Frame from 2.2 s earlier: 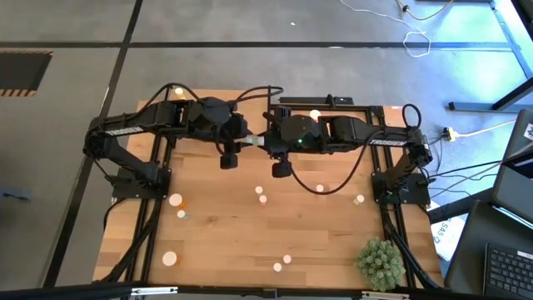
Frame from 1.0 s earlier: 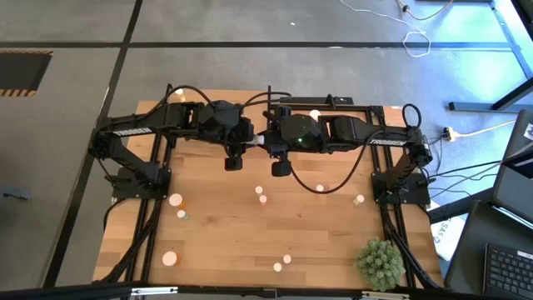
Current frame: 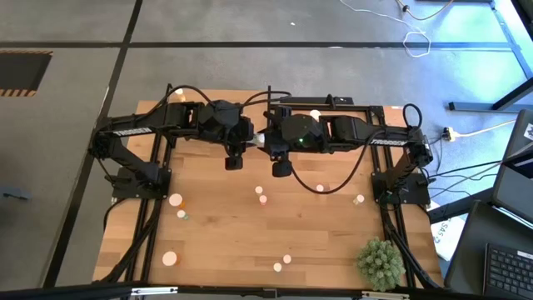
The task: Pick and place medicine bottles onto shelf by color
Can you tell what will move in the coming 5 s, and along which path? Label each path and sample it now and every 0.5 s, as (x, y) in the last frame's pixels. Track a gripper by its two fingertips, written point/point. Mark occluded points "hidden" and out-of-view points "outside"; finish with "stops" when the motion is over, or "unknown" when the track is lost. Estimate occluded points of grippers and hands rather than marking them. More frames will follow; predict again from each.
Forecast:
green medicine bottle with white cap: (253, 140) (248, 127) (228, 104) (212, 98) (211, 98) (207, 97) (202, 98) (196, 100) (196, 102) (199, 104) (201, 106)
robot's left gripper: (256, 138)/(256, 144) (252, 126)/(252, 132) (230, 100)/(231, 105) (210, 103)/(213, 108) (221, 97)/(224, 102) (215, 95)/(219, 98) (201, 95)/(205, 97) (195, 99)/(200, 100) (198, 100)/(202, 102) (201, 103)/(205, 105) (202, 105)/(206, 106)
robot's right gripper: (258, 148)/(259, 133) (269, 139)/(270, 124) (276, 137)/(277, 122) (279, 136)/(281, 121) (280, 135)/(282, 120) (280, 130)/(283, 116) (280, 125)/(284, 111) stops

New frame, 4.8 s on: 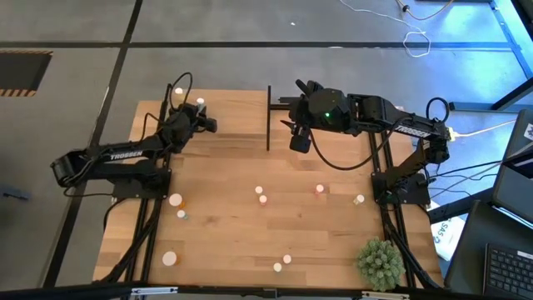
robot's left gripper: (202, 105)/(206, 106) (203, 105)/(207, 107) (203, 106)/(207, 107) (202, 106)/(209, 108) (202, 104)/(208, 106) (199, 100)/(205, 102) (200, 98)/(206, 101) (207, 107)/(212, 112) (204, 115)/(205, 117) (194, 128)/(194, 128) (197, 126)/(197, 126)

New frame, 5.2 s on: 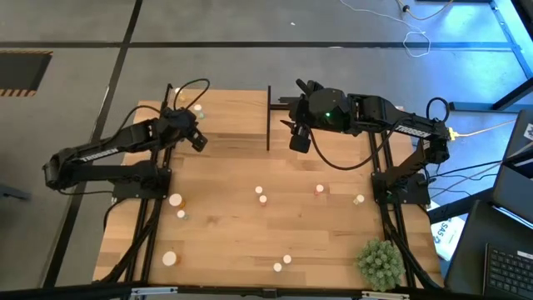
robot's left gripper: (199, 123)/(199, 123) (201, 123)/(201, 123) (201, 121)/(201, 121) (202, 116)/(202, 116) (201, 116)/(201, 116) (202, 119)/(202, 119) (201, 116)/(201, 116) (202, 112)/(202, 112) (205, 115)/(205, 115) (203, 113)/(203, 113) (200, 114)/(200, 114)

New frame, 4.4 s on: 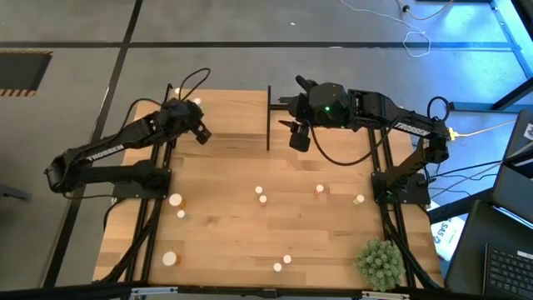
robot's left gripper: (204, 114)/(204, 114) (201, 114)/(201, 114) (192, 114)/(192, 114) (177, 117)/(177, 117) (177, 128)/(177, 128) (188, 127)/(188, 127) (196, 120)/(196, 120) (202, 115)/(202, 115) (201, 110)/(201, 110) stops
robot's right gripper: (279, 122)/(283, 108) (278, 121)/(281, 108) (260, 127)/(261, 123) (228, 137)/(228, 136) (215, 137)/(215, 137) (229, 127)/(229, 127) (250, 120)/(250, 120) stops

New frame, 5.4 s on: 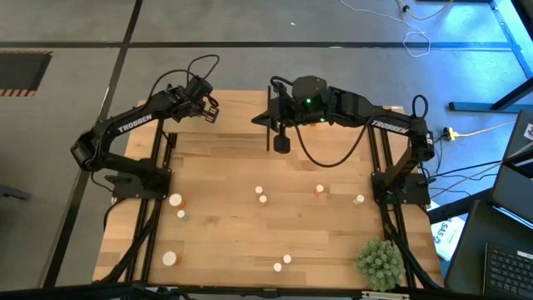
robot's left gripper: (200, 104)/(200, 104) (200, 102)/(200, 102) (199, 100)/(199, 100) (196, 101)/(196, 101) (206, 124)/(206, 124) (203, 147)/(203, 147) (201, 152)/(201, 152) (203, 157)/(203, 157) (206, 159)/(206, 159) stops
robot's right gripper: (252, 121)/(252, 121) (252, 120)/(252, 120) (253, 121)/(253, 120) (263, 124)/(263, 123) (293, 133)/(293, 133) (318, 162)/(318, 162) (328, 174)/(328, 173) (330, 182)/(330, 182) (325, 192)/(325, 192) (326, 188)/(326, 187) (323, 185)/(325, 179)

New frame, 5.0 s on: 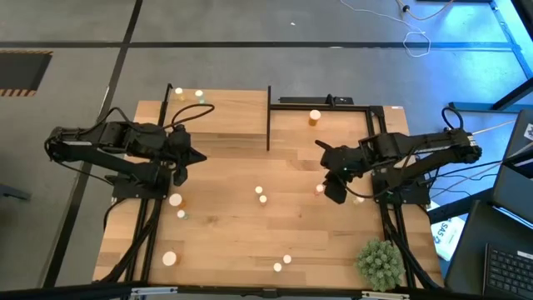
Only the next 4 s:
robot's right gripper: (323, 185)/(325, 179) (319, 178)/(328, 171) (316, 184)/(326, 177) (315, 190)/(324, 184) (315, 193)/(324, 186) (315, 193)/(324, 186) (316, 193)/(323, 187) (317, 193)/(322, 189) (306, 189)/(311, 185)

